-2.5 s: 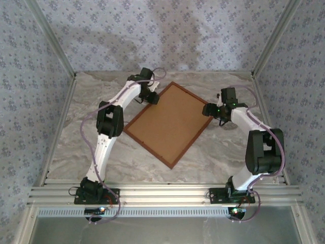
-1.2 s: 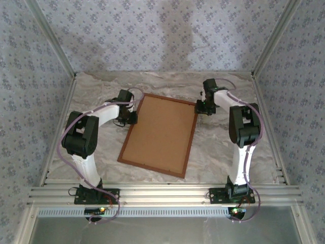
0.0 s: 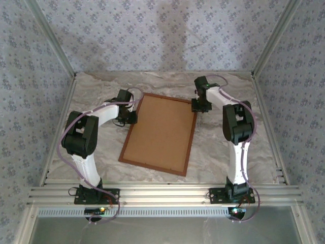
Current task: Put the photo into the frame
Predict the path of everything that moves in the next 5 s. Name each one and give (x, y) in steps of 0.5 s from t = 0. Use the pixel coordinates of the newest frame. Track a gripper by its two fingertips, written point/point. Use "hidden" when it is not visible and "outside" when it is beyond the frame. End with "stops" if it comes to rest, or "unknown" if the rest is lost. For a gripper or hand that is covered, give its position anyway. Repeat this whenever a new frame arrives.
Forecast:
robot's right gripper: (195, 111)/(200, 111) (194, 111)/(199, 110) (193, 110)/(199, 108) (192, 110)/(199, 107) (192, 110)/(198, 107) (191, 110)/(197, 108) (186, 111)/(195, 109) (193, 122)/(200, 122) (191, 126)/(198, 126) (189, 127)/(196, 127) (187, 127)/(194, 127)

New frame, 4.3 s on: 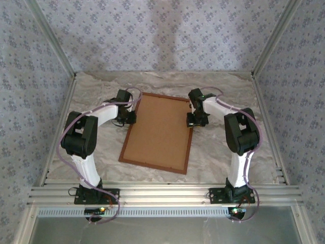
robot's left gripper: (131, 121)/(134, 121) (132, 121)/(134, 121) (131, 121)/(134, 121) (131, 121)/(134, 121) (131, 121)/(134, 121) (131, 121)/(133, 121) (130, 123)/(133, 123) (123, 119)/(131, 118) (130, 105)/(134, 105) (131, 105)/(135, 104) (133, 106)/(137, 106)
robot's right gripper: (190, 127)/(196, 127) (188, 127)/(194, 127) (190, 131)/(198, 131) (188, 151)/(195, 150) (186, 152)/(192, 151) (184, 148)/(191, 148) (189, 131)/(195, 133) (189, 130)/(193, 130) stops

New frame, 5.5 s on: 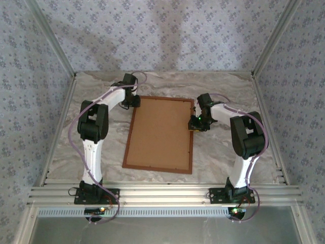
robot's left gripper: (133, 106)/(138, 106) (133, 106)/(139, 106) (133, 107)/(140, 107) (128, 113)/(135, 113) (128, 123)/(132, 123) (127, 129)/(132, 128) (129, 129)/(134, 129) (130, 129)/(135, 129) (131, 129)/(137, 129) (126, 127)/(135, 127) (124, 143)/(129, 143)

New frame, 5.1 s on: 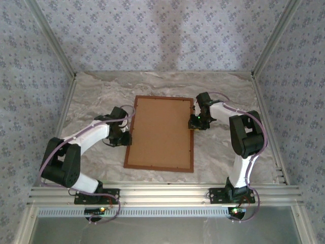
wooden picture frame with photo: (161, 132) (161, 132) (161, 132) (161, 132) (160, 131) (159, 131) (157, 129) (155, 127) (153, 124) stops
robot's left gripper: (124, 144)/(129, 144) (125, 148)/(129, 148) (127, 150)/(132, 149) (124, 144)/(133, 143) (147, 139)/(156, 142) (171, 155)/(174, 166) (174, 160)/(175, 169) (176, 163)/(176, 163) (177, 155)/(177, 155) (173, 149)/(175, 157) (166, 152)/(167, 163)
robot's right gripper: (190, 128)/(193, 129) (190, 128)/(193, 129) (190, 128)/(193, 129) (190, 128)/(193, 129) (186, 124)/(190, 125) (191, 121)/(199, 123) (193, 128)/(202, 130) (190, 142)/(199, 145) (185, 146)/(191, 148) (186, 144)/(188, 146) (184, 143)/(188, 145)

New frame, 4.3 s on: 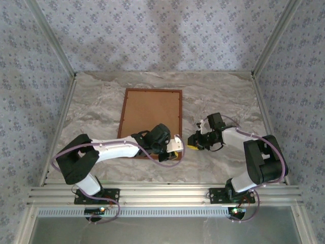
wooden picture frame with photo: (151, 123) (151, 123) (152, 122) (152, 121) (153, 119) (153, 117) (153, 115) (153, 113) (153, 102) (157, 82) (153, 96)
robot's left gripper: (176, 152)/(177, 155) (168, 149)/(169, 160) (168, 154)/(168, 159) (170, 155)/(170, 155) (172, 151)/(172, 151) (171, 145)/(172, 154) (160, 138)/(161, 152) (159, 135)/(159, 140) (156, 117)/(157, 120) (145, 71)/(148, 73) (131, 90)/(132, 88)
robot's right gripper: (186, 145)/(188, 146) (185, 144)/(188, 145) (183, 144)/(188, 146) (180, 143)/(187, 147) (178, 143)/(183, 146) (179, 142)/(181, 143) (178, 141)/(179, 143) (177, 138)/(179, 140) (196, 108)/(199, 114) (212, 86)/(218, 89) (206, 96)/(213, 100)

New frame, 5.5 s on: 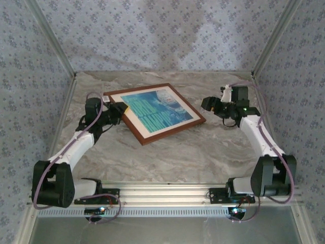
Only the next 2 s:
wooden picture frame with photo: (154, 111) (164, 115) (168, 115) stops
robot's left gripper: (128, 108)/(129, 106) (134, 113)/(135, 110) (126, 117)/(130, 109) (104, 114)/(115, 106) (89, 122)/(105, 116)
robot's right gripper: (202, 104)/(210, 108) (202, 105)/(212, 110) (200, 110)/(211, 114) (192, 130)/(204, 131) (215, 112)/(233, 116)

